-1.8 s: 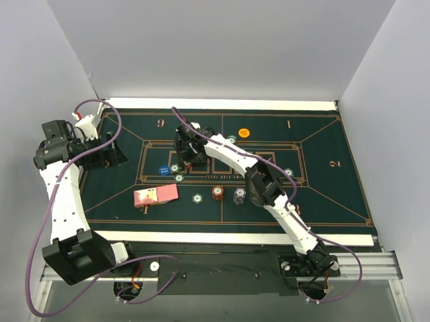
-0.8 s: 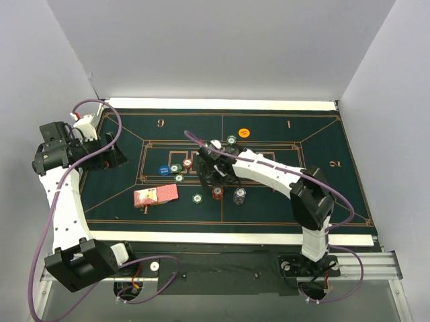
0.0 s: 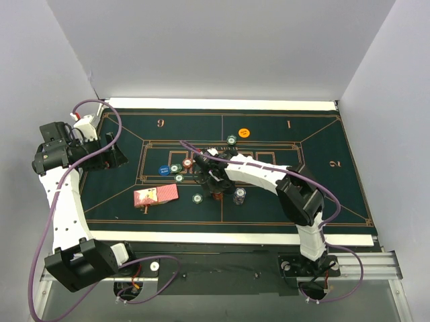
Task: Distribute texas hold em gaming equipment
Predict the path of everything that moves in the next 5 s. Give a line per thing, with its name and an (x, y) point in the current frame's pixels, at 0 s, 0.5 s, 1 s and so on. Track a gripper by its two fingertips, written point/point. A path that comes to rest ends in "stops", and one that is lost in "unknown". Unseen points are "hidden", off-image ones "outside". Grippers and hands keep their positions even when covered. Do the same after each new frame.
red poker chip: (218, 191) (223, 182) (228, 174) (237, 159) (246, 147) stops
right gripper: (211, 194)/(223, 193) (217, 184)/(228, 183) (222, 175)/(233, 174) (232, 159)/(243, 159) (240, 146)/(252, 146) (241, 143)/(254, 144) (240, 141)/(256, 142) (219, 165)/(236, 165) (204, 187)/(222, 186) (208, 191)/(223, 189) (211, 194)/(224, 192)

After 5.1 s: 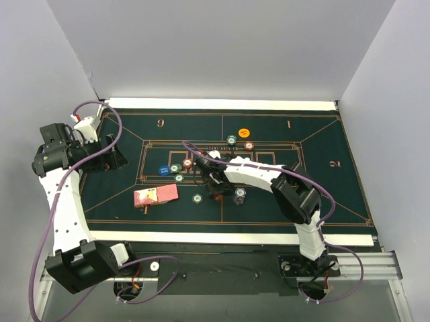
red chip stack: (219, 193) (218, 193) (269, 161) (297, 192) (294, 190) (294, 190) (294, 190) hidden hidden hidden hidden
right gripper: (212, 195)/(224, 193) (212, 193)/(224, 192) (264, 161)/(275, 161) (291, 189)/(303, 193) (289, 187)/(301, 192) (281, 183)/(298, 189) (256, 172)/(271, 174) (229, 190)/(246, 191) (232, 193)/(246, 193) stops

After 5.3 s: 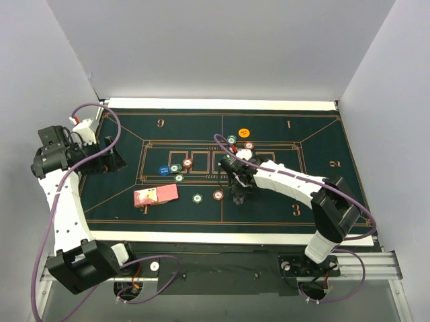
blue and white chip: (240, 192) hidden (196, 178) (192, 177) stops
right gripper: (233, 192)/(245, 192) (211, 168)/(223, 169) (190, 177)/(202, 177) (185, 177)/(198, 177) (183, 176)/(199, 176) (191, 177)/(208, 176) (214, 182)/(231, 181) (227, 191)/(246, 191) (230, 195)/(246, 195) (232, 197)/(246, 196) (232, 191)/(245, 191)

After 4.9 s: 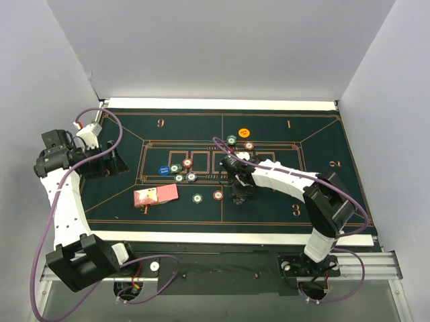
blue and white chip: (240, 195) (236, 169) (235, 152) (239, 152) (239, 154) (239, 154) (239, 154) (239, 154) (239, 154) hidden hidden
blue and white chip: hidden hidden (248, 173) (255, 179) (255, 179) (255, 179) hidden hidden hidden hidden hidden
right gripper: (233, 197)/(246, 197) (229, 168)/(242, 168) (229, 150)/(241, 150) (232, 149)/(247, 150) (238, 161)/(255, 163) (254, 191)/(270, 193) (254, 192)/(269, 194) (253, 192)/(266, 193) (250, 186)/(263, 187) (240, 170)/(252, 170) (236, 167)/(248, 167)

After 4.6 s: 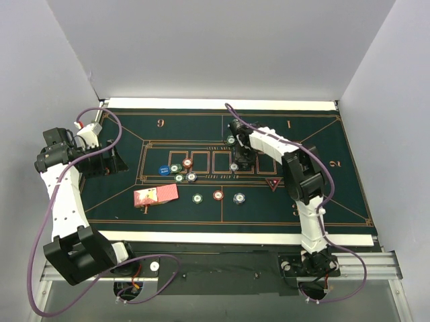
blue and white chip: (234, 166) hidden hidden hidden hidden hidden (235, 148) stops
blue and white chip stack: (239, 199) (239, 199) (239, 199) (239, 199) (239, 199) (239, 199) (239, 199) (239, 199) (254, 199) (269, 200) (281, 201)
left gripper: (108, 174)/(128, 169) (108, 174)/(127, 169) (108, 174)/(127, 169) (107, 174)/(126, 168) (107, 174)/(126, 169) (107, 174)/(126, 169) (107, 174)/(125, 169) (106, 174)/(125, 169) (111, 177)/(129, 173) (117, 180)/(134, 177) (127, 187)/(142, 184)
right gripper: (239, 166)/(251, 166) (235, 167)/(248, 167) (232, 168)/(245, 168) (230, 167)/(242, 168) (233, 158)/(246, 160) (232, 171)/(248, 172) (229, 192)/(246, 193) (231, 199)/(246, 199) (241, 193)/(256, 194) (252, 186)/(266, 189) (258, 179)/(273, 183)

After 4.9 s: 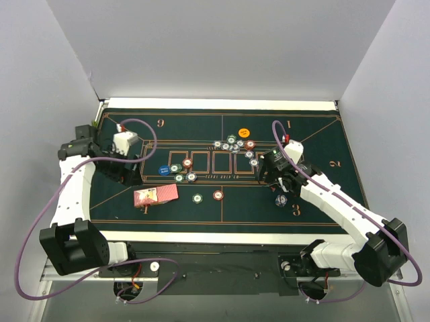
left gripper: (126, 186)/(142, 184) (135, 194)/(145, 186) (144, 202)/(148, 189) (148, 206)/(151, 191) (151, 207)/(152, 192) (151, 205)/(153, 192) (151, 204)/(153, 191) stops
right gripper: (259, 180)/(274, 184) (253, 177)/(268, 180) (248, 174)/(262, 177) (244, 172)/(259, 175) (243, 173)/(258, 175) (242, 173)/(257, 175) (236, 176)/(252, 178) (223, 184)/(239, 186) (212, 191)/(228, 191) (205, 199)/(219, 198) (195, 209)/(203, 205)

